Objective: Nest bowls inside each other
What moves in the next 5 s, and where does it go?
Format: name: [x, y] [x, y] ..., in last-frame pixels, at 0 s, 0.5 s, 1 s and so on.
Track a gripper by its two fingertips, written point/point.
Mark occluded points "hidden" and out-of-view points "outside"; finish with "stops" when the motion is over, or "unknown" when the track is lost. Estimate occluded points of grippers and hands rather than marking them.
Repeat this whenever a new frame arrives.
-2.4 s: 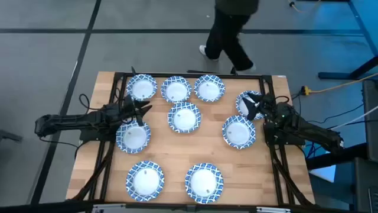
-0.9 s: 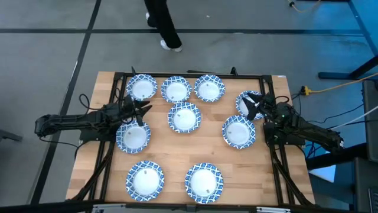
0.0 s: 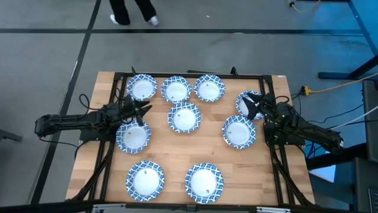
blue patterned paper bowl: [239, 131] [239, 131] [239, 131] [239, 131] [239, 131] [239, 131] [237, 131] [225, 123] [206, 111] [191, 111] [185, 115]
robot's right gripper: [243, 98]/[247, 93] [243, 96]/[248, 92] [243, 98]/[247, 92] [230, 116]/[231, 108] [229, 144]/[229, 135] [230, 149]/[231, 140] [230, 147]/[231, 141] [224, 142]/[224, 142] [208, 123]/[208, 123] [194, 123]/[194, 123] [187, 129]/[187, 128]

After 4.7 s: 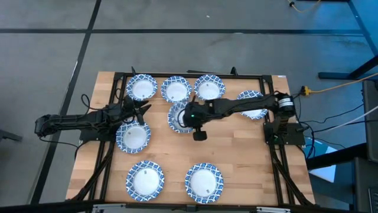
robot's right gripper: [188, 126]/[188, 126] [188, 132]/[186, 128] [188, 124]/[186, 116] [198, 104]/[198, 95] [208, 105]/[209, 97] [211, 104]/[211, 98] [209, 103]/[210, 98] [207, 106]/[209, 98] [209, 105]/[210, 98] [210, 102]/[210, 99] [209, 100]/[209, 100]

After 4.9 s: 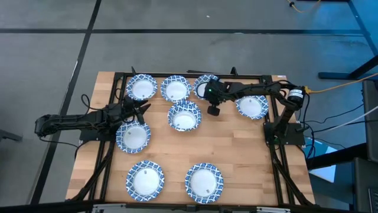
blue patterned paper bowl: [208, 87] [194, 93] [186, 107] [182, 118] [181, 119] [182, 117] stops
robot's right gripper: [210, 101]/[210, 100] [202, 101]/[202, 101] [193, 118]/[193, 118] [190, 131]/[190, 131] [187, 133]/[187, 132] [186, 131]/[185, 124] [188, 125]/[188, 118] [204, 118]/[204, 111] [232, 115]/[235, 110] [240, 117]/[245, 113] [243, 118]/[246, 115]

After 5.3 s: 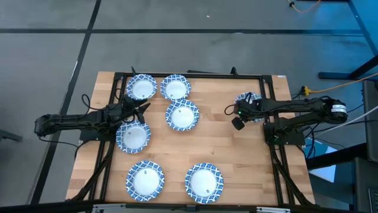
blue patterned paper bowl: [250, 107] [234, 94] [204, 91] [185, 111] [187, 114] stops
robot's right gripper: [241, 116]/[241, 116] [229, 103]/[229, 103] [206, 104]/[206, 104] [192, 120]/[192, 120] [189, 124]/[189, 123] [189, 122]/[188, 115] [185, 99]/[186, 95] [189, 80]/[191, 78] [188, 77]/[190, 75] stops

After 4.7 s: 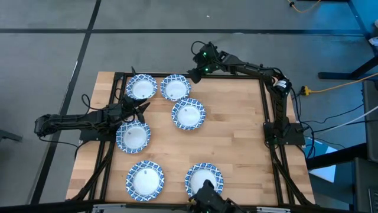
robot's right gripper: [188, 76]/[190, 73] [186, 77]/[192, 71] [185, 76]/[192, 71] [185, 76]/[192, 71] [185, 76]/[192, 71] [184, 74]/[191, 69] [186, 77]/[193, 71] [183, 72]/[191, 67] [182, 84]/[189, 81] stops

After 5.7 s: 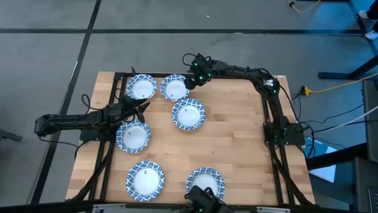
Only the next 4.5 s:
robot's right gripper: [186, 87]/[193, 85] [187, 87]/[193, 85] [185, 92]/[191, 90] [185, 88]/[187, 87] [184, 89]/[185, 89] [181, 89]/[184, 88] [184, 87]/[188, 85] [185, 88]/[189, 87] [185, 90]/[188, 88] [182, 83]/[182, 83]

